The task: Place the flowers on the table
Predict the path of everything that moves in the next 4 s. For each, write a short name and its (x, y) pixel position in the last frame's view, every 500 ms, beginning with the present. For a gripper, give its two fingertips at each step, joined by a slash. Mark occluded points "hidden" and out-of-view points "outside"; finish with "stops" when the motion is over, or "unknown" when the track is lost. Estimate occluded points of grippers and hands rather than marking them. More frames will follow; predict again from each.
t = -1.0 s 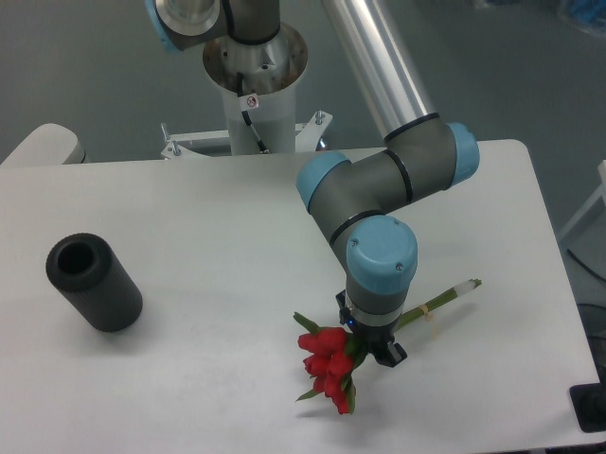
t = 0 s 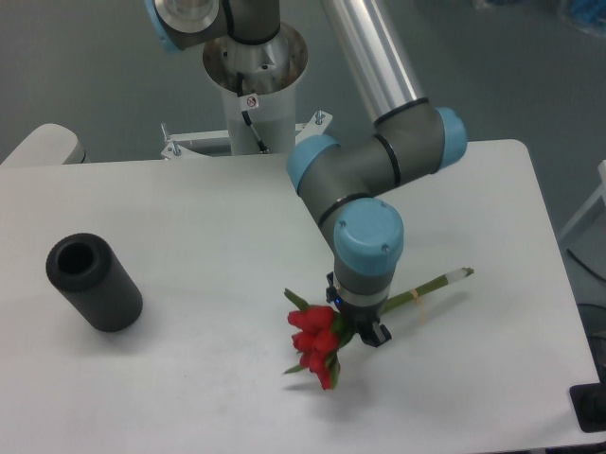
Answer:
red tulip bouquet: (354, 324) (326, 294) (297, 264) (293, 264) (289, 263) stops
gripper: (357, 330)/(354, 326) (333, 287)/(331, 283) (301, 271)/(300, 266) (290, 266)/(287, 253) (295, 277)/(286, 243) (310, 293)/(297, 248) (338, 317)/(322, 271) (366, 347)/(345, 300) (375, 353)/(349, 307)

